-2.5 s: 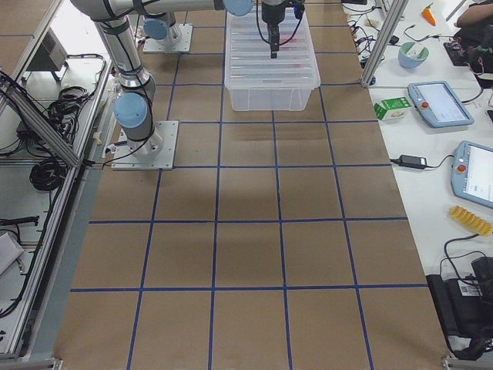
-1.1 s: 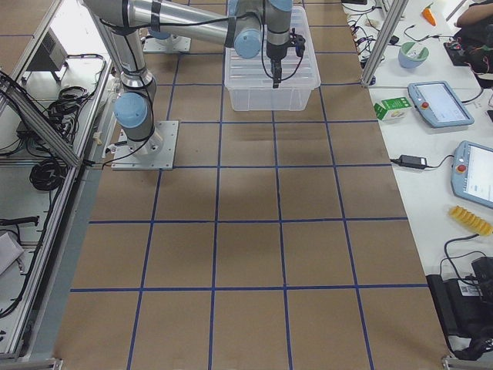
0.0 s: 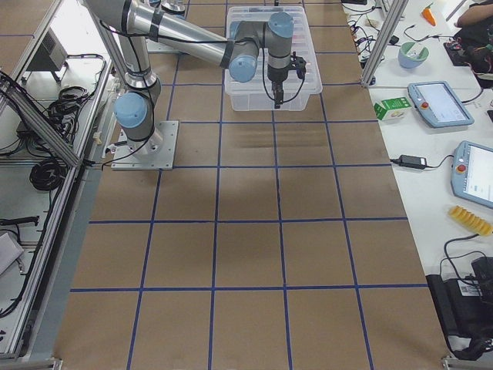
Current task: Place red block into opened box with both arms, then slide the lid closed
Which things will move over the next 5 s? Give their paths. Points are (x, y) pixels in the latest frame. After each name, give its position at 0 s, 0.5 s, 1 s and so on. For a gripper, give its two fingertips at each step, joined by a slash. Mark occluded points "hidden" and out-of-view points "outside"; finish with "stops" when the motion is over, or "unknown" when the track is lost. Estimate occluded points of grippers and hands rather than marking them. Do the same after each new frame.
clear ribbed plastic lid: (271, 50) (273, 65) (273, 70) (273, 74) stops
robot's left gripper: (271, 6)/(276, 12) (267, 15)/(274, 21) (266, 19)/(272, 25) (269, 22)/(272, 25) (275, 7)/(277, 9) outside (267, 15)/(268, 18) (262, 31)/(263, 35) (258, 38)/(259, 42) (260, 34)/(261, 41) (264, 17)/(266, 26)
robot's right gripper: (275, 95)/(278, 111) (277, 109)/(279, 125) (278, 117)/(278, 135) (277, 120)/(277, 137) (278, 119)/(278, 136) (281, 76)/(282, 93) (275, 45)/(275, 61) (273, 44)/(274, 59) (274, 43)/(276, 59) (273, 40)/(275, 56) (273, 40)/(275, 55)

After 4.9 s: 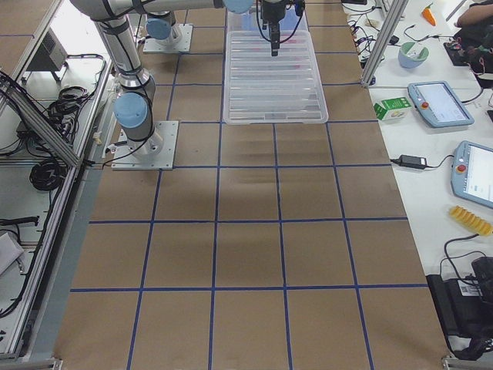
clear ribbed plastic lid: (273, 75) (273, 75) (273, 75) (273, 75) (273, 75) (273, 75) (273, 73) (273, 70) (272, 60) (271, 51) (271, 46)
robot's left gripper: (264, 21)/(265, 31) (265, 1)/(267, 10) outside outside outside outside outside outside outside outside outside
robot's right gripper: (273, 40)/(275, 55) (273, 40)/(275, 55) (275, 47)/(278, 62) (277, 94)/(280, 112) (269, 121)/(272, 139) (266, 124)/(269, 143) (266, 124)/(268, 143) (266, 116)/(268, 134) (266, 103)/(269, 120) (265, 91)/(268, 108) (267, 86)/(270, 103)

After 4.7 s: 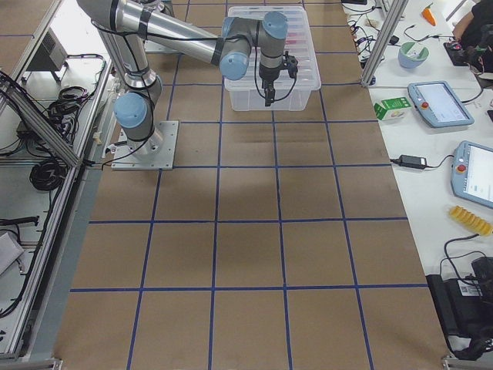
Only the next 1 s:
robot's right gripper: (265, 89)/(268, 105) (274, 76)/(278, 93) (272, 48)/(274, 65)

